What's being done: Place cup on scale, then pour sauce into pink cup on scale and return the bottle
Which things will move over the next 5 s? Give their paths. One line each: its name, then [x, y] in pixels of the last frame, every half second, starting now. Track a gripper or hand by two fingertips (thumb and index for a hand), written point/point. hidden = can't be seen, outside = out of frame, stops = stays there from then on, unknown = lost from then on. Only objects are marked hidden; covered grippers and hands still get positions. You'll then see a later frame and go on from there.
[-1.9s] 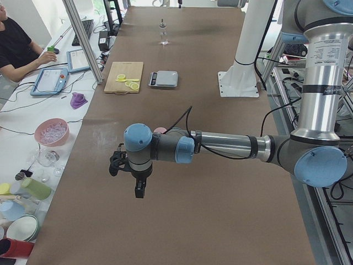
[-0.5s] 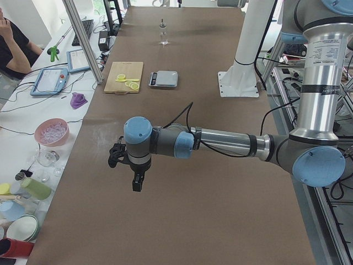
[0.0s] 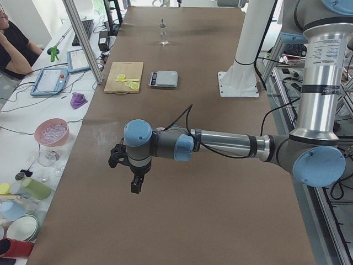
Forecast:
pink cup: [161, 136] [161, 136] [161, 136] [161, 136] [161, 136] [161, 136] [161, 136] [161, 136] [161, 135] [160, 133] [155, 114]
robot's left gripper: [139, 190]/[146, 171] [139, 189]/[146, 170] [140, 185]/[146, 165] [138, 168]/[142, 149] [151, 138]/[152, 122] [154, 140]/[154, 126] [156, 143]/[157, 130] [159, 145]/[159, 133] [161, 144]/[161, 135] [161, 139]/[161, 138] [155, 123]/[155, 123]

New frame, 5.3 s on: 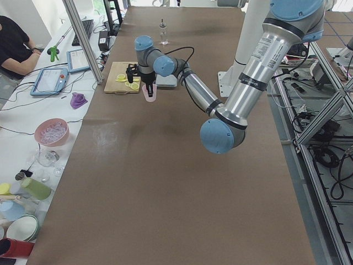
pink cup: [149, 93] [155, 78] [159, 69] [163, 69] stops
robot's left gripper: [150, 100]/[150, 100] [160, 77]/[160, 76] [163, 71]/[163, 71] [166, 72]/[166, 72] [167, 75]/[167, 74] [167, 73]/[163, 66] [162, 68]/[157, 59] [156, 76]/[152, 66] [154, 78]/[150, 69] stops
robot's right gripper: [179, 7]/[180, 4] [179, 7]/[180, 4] [179, 7]/[180, 3] [179, 7]/[180, 3] [179, 7]/[180, 3] [178, 6]/[179, 3] [177, 6]/[177, 3] [174, 7]/[172, 3] [171, 14]/[170, 10] [173, 23]/[172, 19] [172, 28]/[171, 23]

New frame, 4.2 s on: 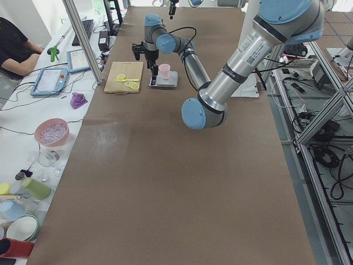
robot's right gripper: [172, 19]/[170, 15] [172, 25]/[171, 20] [171, 30]/[170, 25] [171, 32]/[169, 27] [170, 34]/[168, 28] [169, 37]/[167, 31] [167, 38]/[165, 32] [166, 37]/[164, 31] stops

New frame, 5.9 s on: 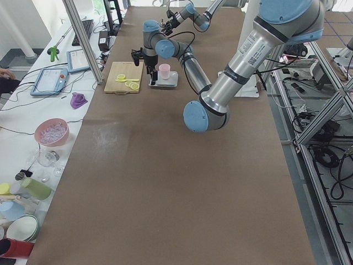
clear glass sauce bottle: [163, 34] [162, 32] [162, 31] [161, 33] [161, 36] [162, 38] [164, 41] [164, 41] [165, 42] [165, 43] [164, 45]
hand on the left: [9, 75]/[15, 78] outside outside outside outside outside outside outside outside outside [6, 44]/[11, 46]
robot's left gripper: [153, 84]/[149, 75] [153, 84]/[149, 75] [152, 85]/[148, 76] [149, 89]/[145, 79] [147, 98]/[142, 88] [146, 106]/[141, 96] [145, 109]/[140, 98] [144, 109]/[139, 98] [145, 110]/[139, 100] [145, 113]/[139, 102] [144, 113]/[139, 102]
robot's right gripper: [162, 37]/[162, 33] [162, 36]/[161, 32] [158, 34]/[156, 30] [154, 32]/[152, 26] [158, 39]/[156, 32] [163, 43]/[161, 35] [164, 45]/[162, 37] [164, 46]/[161, 37] [164, 45]/[162, 37] [164, 49]/[162, 40] [164, 50]/[161, 42]

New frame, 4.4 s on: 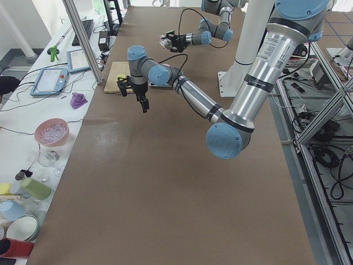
clear glass sauce bottle: [165, 42] [165, 45] [164, 47] [163, 49] [161, 49] [160, 49] [159, 50] [160, 51] [160, 47] [160, 39] [160, 32]
hand on the left: outside outside [7, 40]/[13, 42] [13, 29]/[21, 32] [27, 20]/[36, 23] [40, 10]/[50, 14] [47, 15]/[55, 18] [48, 31]/[53, 33] [49, 37]/[52, 39] stops
robot's right gripper: [164, 48]/[162, 39] [164, 50]/[161, 42] [163, 52]/[161, 44] [162, 53]/[160, 46] [160, 52]/[158, 45] [158, 51]/[156, 44] [157, 51]/[155, 44] [158, 55]/[156, 47] [159, 57]/[158, 49] [159, 48]/[158, 39] [159, 37]/[158, 30]

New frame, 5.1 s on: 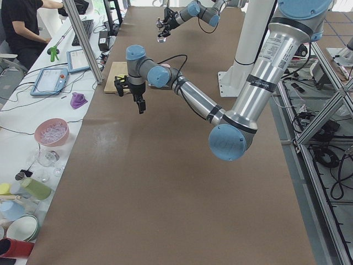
clear glass sauce bottle: [161, 31] [159, 33] [157, 35] [156, 36] [156, 37] stops
hand on the left: [48, 39]/[51, 40] [48, 36]/[52, 38] [48, 33]/[53, 37] [47, 33]/[52, 38] [43, 44]/[47, 47] [41, 51]/[44, 53] [40, 52]/[43, 53] [40, 52]/[43, 54] outside outside outside
hand on the right: [65, 5]/[68, 7] [60, 13]/[64, 15] [55, 20]/[59, 24] [51, 29]/[55, 33] [48, 39]/[50, 43] [46, 46]/[47, 49] outside outside outside outside outside
robot's right gripper: [159, 37]/[159, 30] [158, 33]/[159, 27] [154, 36]/[156, 32] [153, 41]/[154, 36] [153, 42]/[154, 37] [155, 41]/[156, 36] [155, 41]/[156, 36] [155, 42]/[156, 37] [155, 41]/[156, 37] [157, 41]/[158, 35] [161, 38]/[161, 32]

